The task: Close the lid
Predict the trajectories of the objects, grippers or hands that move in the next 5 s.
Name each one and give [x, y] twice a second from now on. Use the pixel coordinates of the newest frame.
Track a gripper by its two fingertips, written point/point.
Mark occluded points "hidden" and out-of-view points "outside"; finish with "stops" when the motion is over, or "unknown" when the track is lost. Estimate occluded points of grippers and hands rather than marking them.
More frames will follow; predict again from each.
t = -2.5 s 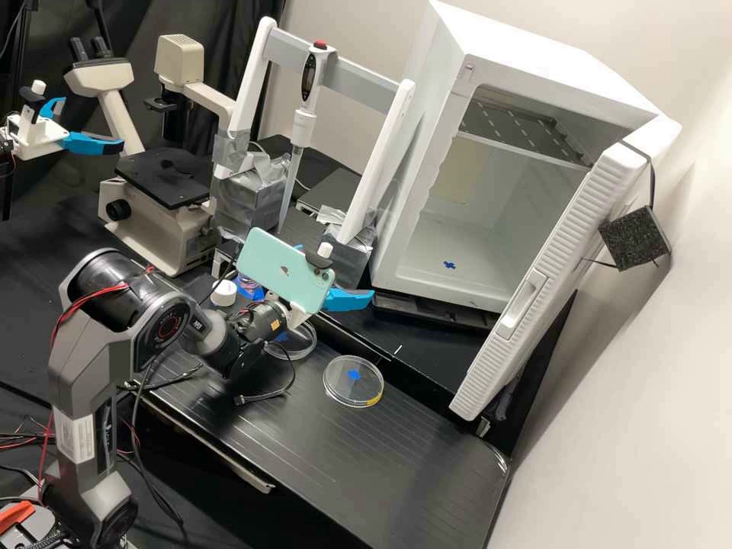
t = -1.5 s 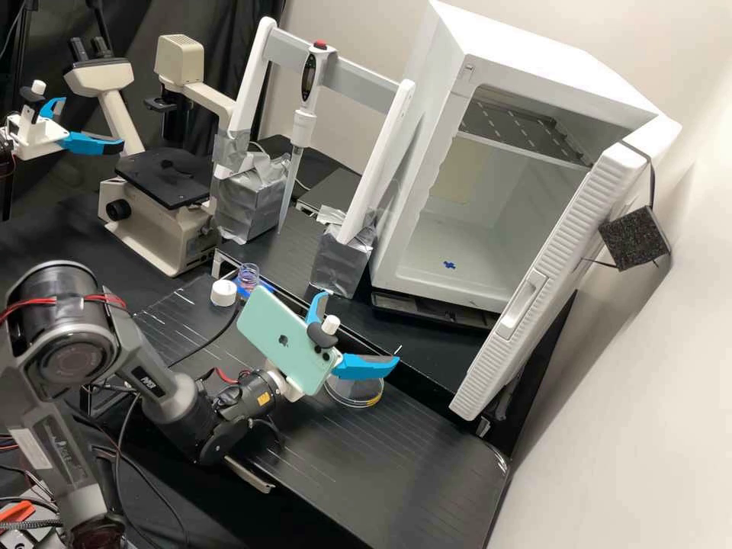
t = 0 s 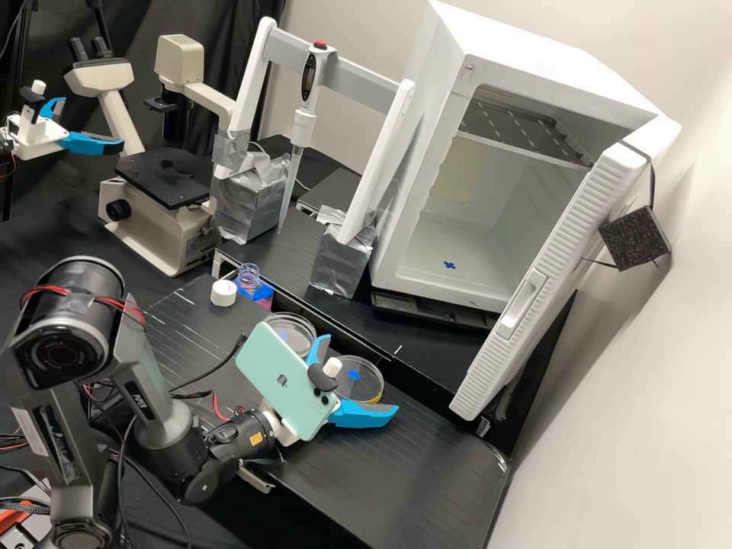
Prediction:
robot's right gripper: [386, 415]/[329, 348] [386, 421]/[330, 353] [399, 420]/[344, 347] [394, 412]/[337, 341] [381, 415]/[324, 346] [379, 416]/[321, 349] [383, 422]/[327, 353] [383, 420]/[325, 354] [380, 415]/[320, 355] [376, 402]/[333, 359] [378, 402]/[336, 359]

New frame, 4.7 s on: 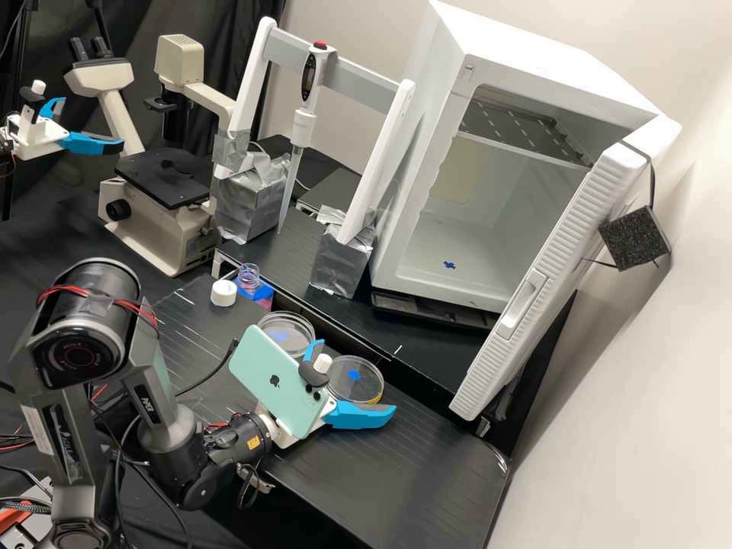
clear petri dish lid: [353, 380] [353, 380] [357, 381] [357, 380] [328, 353] [308, 342] [288, 331] [278, 325] [282, 330] [287, 334] [288, 335]
robot's right gripper: [376, 402]/[334, 359] [378, 402]/[336, 360] [380, 402]/[337, 360] [379, 402]/[337, 359] [354, 373]/[309, 331] [331, 332]/[279, 300] [312, 326]/[258, 300] [311, 333]/[258, 309] [328, 349]/[254, 312] [333, 351]/[260, 309] [324, 319]/[249, 274]

